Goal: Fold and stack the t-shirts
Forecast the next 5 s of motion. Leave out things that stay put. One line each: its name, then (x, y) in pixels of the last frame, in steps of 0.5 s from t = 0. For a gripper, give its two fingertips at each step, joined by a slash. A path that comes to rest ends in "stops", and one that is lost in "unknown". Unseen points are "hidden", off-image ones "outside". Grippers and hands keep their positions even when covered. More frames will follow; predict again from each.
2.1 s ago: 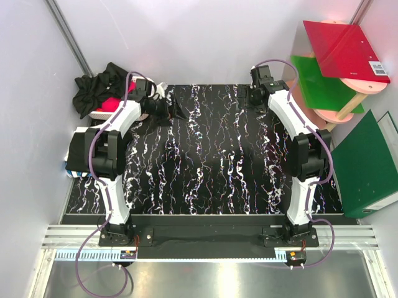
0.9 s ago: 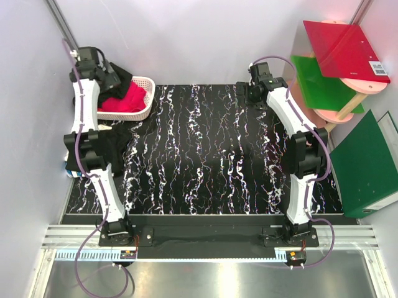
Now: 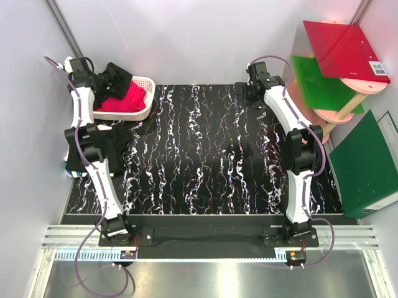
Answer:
black t-shirt with blue and tan print: (101, 88) (101, 88) (101, 88) (102, 81) (103, 75) (161, 95) (221, 115) (230, 124) (217, 143) (211, 146) (203, 149)
left gripper: (107, 79)/(95, 92) (103, 71)/(91, 86) (105, 77)/(99, 83) (105, 67)/(102, 71) (106, 56)/(103, 59) (167, 59)/(165, 62) (230, 62)/(228, 66) (238, 64)/(236, 67) (186, 97)/(184, 100) (155, 118)/(153, 121) (144, 142)/(142, 145)
right gripper: (235, 88)/(238, 104) (238, 89)/(240, 105) (238, 89)/(240, 105) (238, 94)/(240, 108) (238, 99)/(239, 112) (243, 106)/(247, 119) (248, 114)/(256, 126) (248, 114)/(256, 125) (246, 116)/(257, 125) (241, 116)/(254, 126) (231, 118)/(243, 129)

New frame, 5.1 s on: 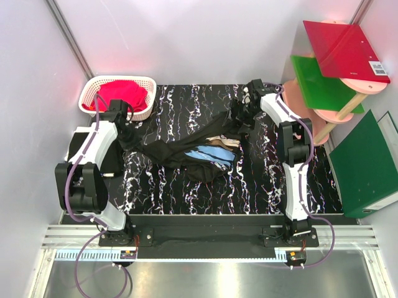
black t-shirt with blue and tan print: (202, 150) (202, 150) (202, 150) (202, 150) (202, 150) (202, 150) (200, 150) (199, 150) (206, 139) (213, 117) (208, 107)
left gripper: (142, 147)/(140, 149) (148, 137)/(132, 144) (150, 130)/(134, 137) (155, 141)/(137, 148) (162, 142)/(145, 150) (171, 143)/(157, 146) (165, 143)/(156, 145) (159, 143)/(155, 144) (154, 132)/(151, 134) (143, 104)/(141, 107) (131, 93)/(129, 96)
right gripper: (229, 118)/(241, 130) (231, 112)/(243, 124) (218, 104)/(233, 114) (212, 115)/(227, 124) (213, 110)/(228, 119) (215, 111)/(227, 120) (219, 117)/(227, 123) (223, 124)/(226, 125) (236, 106)/(239, 107) (253, 85)/(256, 88) (265, 80)/(267, 84)

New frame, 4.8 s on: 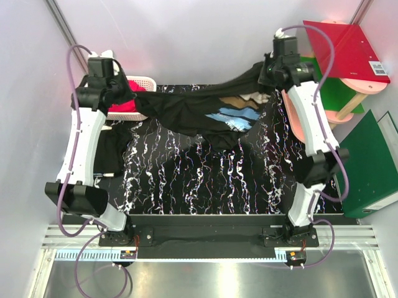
black t-shirt with blue and tan print: (208, 109) (208, 105) (217, 115) (213, 144) (208, 136) (210, 123) (210, 123) (210, 123) (193, 125) (190, 127) (190, 127)
left gripper: (136, 94)/(134, 97) (125, 91)/(123, 96) (106, 71)/(104, 77) (141, 99)/(138, 102) (160, 89)/(157, 92) (176, 104)/(164, 111) (206, 140)/(195, 148) (203, 148)/(200, 149) (156, 136)/(152, 138) (187, 118)/(174, 125) (199, 153)/(184, 160)
right gripper: (259, 79)/(262, 83) (272, 81)/(274, 86) (297, 76)/(300, 83) (261, 101)/(264, 105) (237, 98)/(240, 100) (235, 100)/(247, 107) (248, 115)/(261, 125) (248, 127)/(261, 135) (251, 119)/(260, 130) (248, 114)/(257, 126) (249, 117)/(257, 130)

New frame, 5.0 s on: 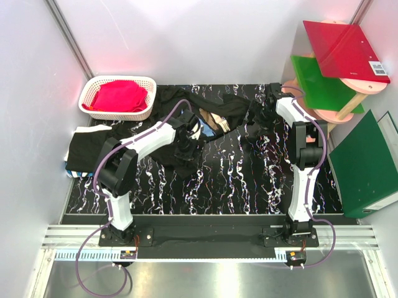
left gripper: (200, 155)/(185, 161) (188, 165)/(172, 172) (191, 176)/(176, 187) (190, 166)/(186, 180) (187, 166)/(174, 179) (189, 167)/(174, 180) (184, 167)/(181, 170) (151, 153)/(148, 156) (142, 137)/(139, 141) (141, 129)/(138, 133) (140, 131)/(138, 134)
right gripper: (249, 117)/(257, 130) (249, 120)/(257, 132) (247, 122)/(256, 135) (247, 122)/(256, 135) (248, 123)/(256, 136) (248, 123)/(256, 137) (249, 121)/(257, 136) (253, 118)/(259, 131) (240, 122)/(244, 129) (230, 121)/(233, 124) (241, 106)/(252, 117)

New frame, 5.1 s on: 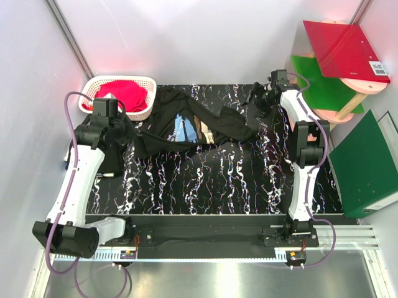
black t-shirt with blue and tan print: (187, 124) (187, 124) (187, 124) (190, 121) (191, 123) (185, 132) (182, 137) stops
left gripper: (140, 131)/(137, 135) (142, 133)/(140, 137) (142, 133)/(140, 137) (144, 133)/(141, 137) (145, 143)/(139, 147) (155, 170)/(133, 181) (163, 122)/(146, 132) (177, 97)/(163, 106) (182, 91)/(170, 100) (184, 93)/(171, 100) (183, 95)/(172, 100)
right gripper: (244, 103)/(257, 115) (246, 122)/(257, 132) (248, 123)/(251, 127) (251, 83)/(253, 85) (253, 79)/(255, 82) (256, 96)/(259, 98) (260, 128)/(265, 132) (258, 131)/(266, 139) stops

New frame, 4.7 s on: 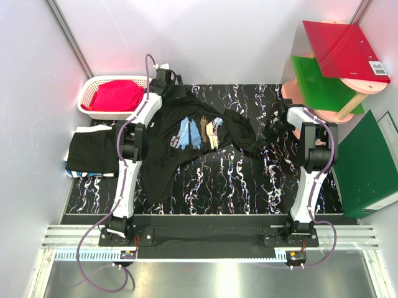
black t-shirt with blue and tan print: (182, 137) (182, 137) (182, 137) (188, 111) (192, 99) (191, 111) (196, 129) (203, 146) (211, 133) (212, 129) (210, 119)
red plastic folder: (346, 52) (346, 52) (346, 52) (359, 49) (356, 50) (346, 52) stops
left gripper: (185, 94)/(172, 100) (182, 95)/(172, 100) (176, 97)/(173, 99) (140, 60)/(138, 64) (118, 43)/(115, 48) (116, 68)/(113, 74) (99, 93)/(96, 100) (50, 76)/(47, 83) (131, 46)/(128, 50) (149, 57)/(146, 60) (149, 55)/(147, 59)
right gripper: (259, 132)/(267, 140) (259, 133)/(267, 141) (261, 139)/(264, 142) (271, 88)/(274, 91) (277, 64)/(280, 67) (281, 83)/(283, 87) (302, 104)/(304, 109) (339, 95)/(341, 101) (281, 89)/(284, 93) (273, 90)/(275, 93) (280, 82)/(283, 85)

